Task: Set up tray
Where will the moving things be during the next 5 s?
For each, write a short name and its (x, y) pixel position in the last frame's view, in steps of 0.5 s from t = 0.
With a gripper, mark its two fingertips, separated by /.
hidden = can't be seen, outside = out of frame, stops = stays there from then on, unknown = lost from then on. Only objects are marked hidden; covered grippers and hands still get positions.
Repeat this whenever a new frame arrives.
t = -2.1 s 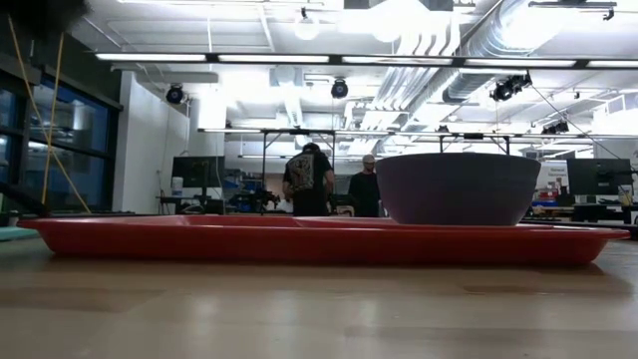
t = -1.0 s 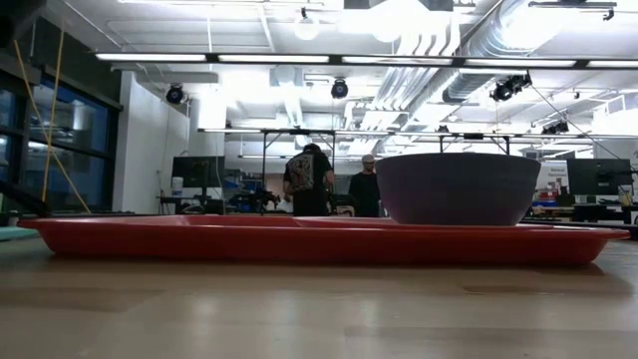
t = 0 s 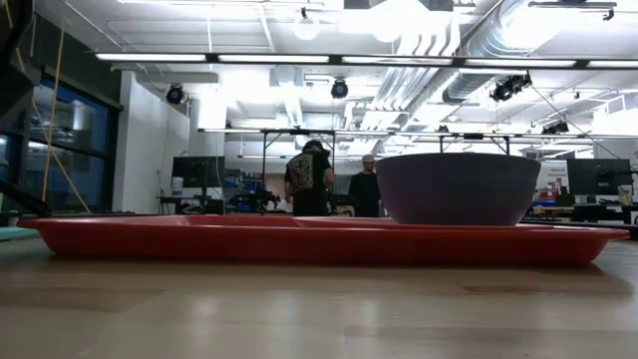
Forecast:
robot's left gripper: outside outside outside outside outside outside outside outside (54, 72)/(76, 46) (104, 125)/(126, 100) (142, 161)/(164, 134)

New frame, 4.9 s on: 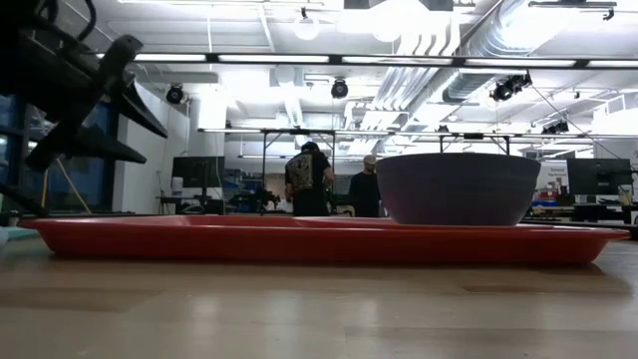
robot's left gripper: (142, 158)/(165, 130) (71, 187)/(81, 171) outside outside outside outside (8, 170)/outside (47, 154)/(21, 128) (60, 146)/(38, 115) (72, 136)/(50, 102) (78, 128)/(56, 91)

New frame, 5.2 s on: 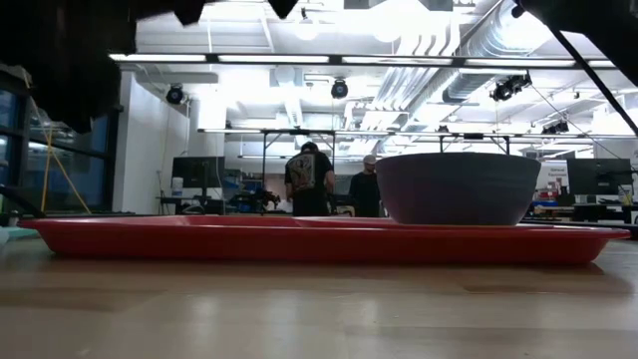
light teal cloth: (0, 239) (0, 239) hidden (0, 267) (2, 271) (4, 273) (4, 273) (3, 269) (0, 258) (1, 254) (2, 253)
robot's left gripper: (79, 127)/(58, 88) (79, 126)/(59, 87) (79, 126)/(59, 88) (79, 127)/(59, 88) (78, 126)/(62, 87) (94, 114)/(81, 71) (111, 103)/(99, 58) (114, 91)/(98, 44) stops
robot's right gripper: outside outside outside outside outside outside outside outside/(12, 301) outside outside outside

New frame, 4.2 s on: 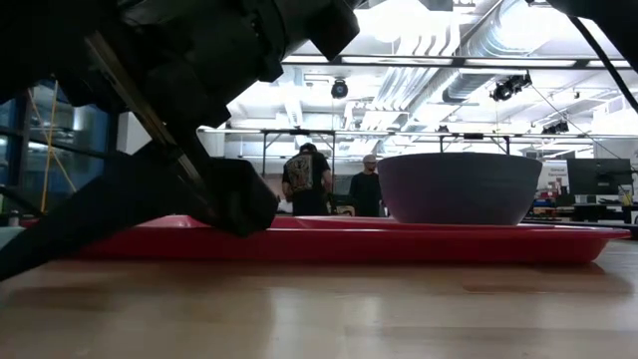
red compartment tray: (324, 239) (328, 239) (331, 239) (335, 239) (339, 240) (333, 241) (324, 241) (316, 241) stops
robot's left gripper: (114, 91)/(96, 45) (114, 91)/(96, 45) (114, 91)/(96, 45) (113, 91)/(94, 44) (113, 90)/(93, 44) (112, 90)/(90, 44) (112, 90)/(89, 44) (112, 90)/(89, 44) (109, 93)/(86, 49) (17, 126)/(6, 93) outside
robot's right gripper: outside outside outside outside/(29, 354) outside outside outside outside outside outside outside

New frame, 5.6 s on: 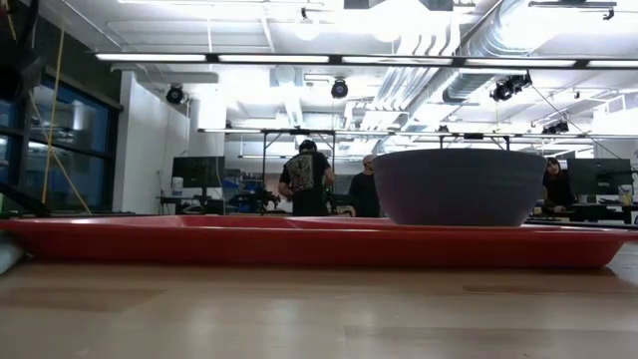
light teal cloth: (0, 253) (0, 253) (0, 255) (0, 260) (0, 276) (0, 264) hidden hidden (82, 167) (146, 166) (149, 176)
robot's left gripper: outside outside outside outside outside outside outside outside (22, 38)/(20, 34) (109, 103)/(108, 101) (124, 127)/(124, 126)

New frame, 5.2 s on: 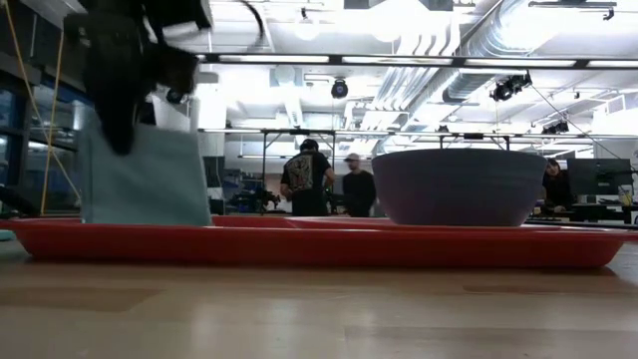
light teal cloth: (143, 182) (167, 186) (188, 184) (206, 189) (228, 189) (230, 194) (226, 202) (227, 207) (228, 217) (229, 227) (229, 227)
robot's left gripper: (120, 148)/(120, 147) (127, 169)/(126, 168) (172, 153)/(170, 153) (181, 170)/(179, 169) (213, 170)/(212, 170) (207, 177)/(207, 176) (207, 191)/(206, 191) (213, 192)/(207, 191) (226, 191)/(213, 192) (266, 145)/(261, 151) (283, 9)/(287, 9)

